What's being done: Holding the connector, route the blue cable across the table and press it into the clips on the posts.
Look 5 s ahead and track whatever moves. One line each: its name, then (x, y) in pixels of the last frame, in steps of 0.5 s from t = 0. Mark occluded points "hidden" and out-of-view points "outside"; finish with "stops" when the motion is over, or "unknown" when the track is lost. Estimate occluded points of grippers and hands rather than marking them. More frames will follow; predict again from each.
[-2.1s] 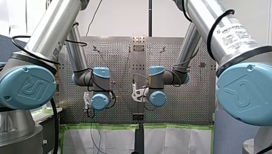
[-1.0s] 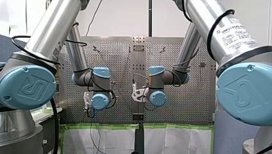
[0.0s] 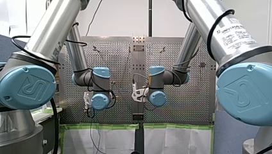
thin blue cable: (98, 124) (98, 124) (98, 124) (98, 123) (98, 123) (98, 123) (96, 122) (92, 119) (90, 115) (89, 111) (87, 109)
robot's left gripper: (111, 93) (111, 93) (111, 93) (110, 94) (110, 94) (110, 94) (104, 94) (100, 85) (100, 71) (96, 55) (91, 55)
robot's right gripper: (145, 92) (145, 92) (145, 92) (145, 92) (146, 95) (148, 110) (146, 103) (141, 89) (134, 63) (129, 60) (123, 53)

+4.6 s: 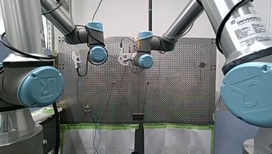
robot's left gripper: (95, 55) (90, 54) (86, 50) (82, 49) (83, 50) (84, 48) (85, 50) (86, 52) (85, 52) (86, 53) (85, 56)
robot's right gripper: (128, 59) (121, 50) (118, 51) (116, 50) (113, 51) (114, 50) (113, 51) (114, 50) (116, 49) stops

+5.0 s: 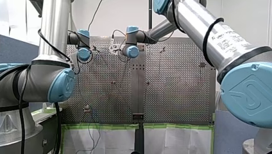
thin blue cable: (88, 108) (88, 107) (89, 106) (89, 105) (90, 104) (91, 104) (91, 104) (91, 104) (89, 105) (87, 106) (88, 108)
robot's left gripper: (85, 56) (86, 57) (88, 53) (92, 46) (98, 44) (99, 46) (101, 45) (103, 46) (102, 47) (100, 53) (100, 60)
robot's right gripper: (117, 50) (119, 49) (120, 48) (121, 49) (121, 49) (121, 49) (120, 49) (120, 49) (120, 49) (119, 51) (120, 57)

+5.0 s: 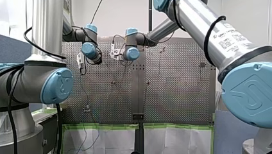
robot's left gripper: (100, 60) (101, 66) (100, 74) (99, 78) (100, 82) (102, 85) (103, 83) (103, 84) (104, 82) (102, 81) (102, 85)
robot's right gripper: (120, 57) (122, 67) (121, 71) (122, 76) (123, 80) (123, 83) (128, 83) (131, 83) (134, 80) stops

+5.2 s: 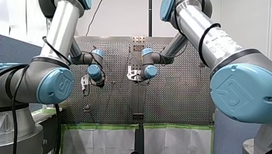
thin blue cable: (88, 102) (88, 101) (89, 100) (89, 97) (90, 94) (91, 93) (91, 93) (91, 93) (92, 92) (92, 91) (96, 86)
robot's left gripper: (102, 84) (105, 81) (109, 79) (116, 80) (121, 79) (122, 79) (122, 82) (122, 82) (121, 78) (120, 67) (119, 54)
robot's right gripper: (135, 80) (135, 80) (135, 80) (138, 80) (138, 80) (138, 80) (138, 80) (138, 80) (138, 75) (142, 62) (144, 46)

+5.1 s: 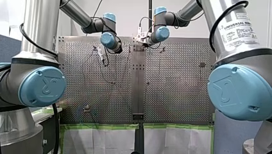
thin blue cable: (97, 86) (101, 83) (100, 84) (102, 83) stops
robot's left gripper: (120, 50) (122, 48) (122, 50) (123, 51) (121, 52) (121, 54) (121, 51) (122, 46) (129, 38) (138, 40) (147, 43)
robot's right gripper: (144, 44) (145, 45) (146, 47) (150, 49) (154, 49) (154, 49) (153, 49) (153, 49) (156, 47) stops

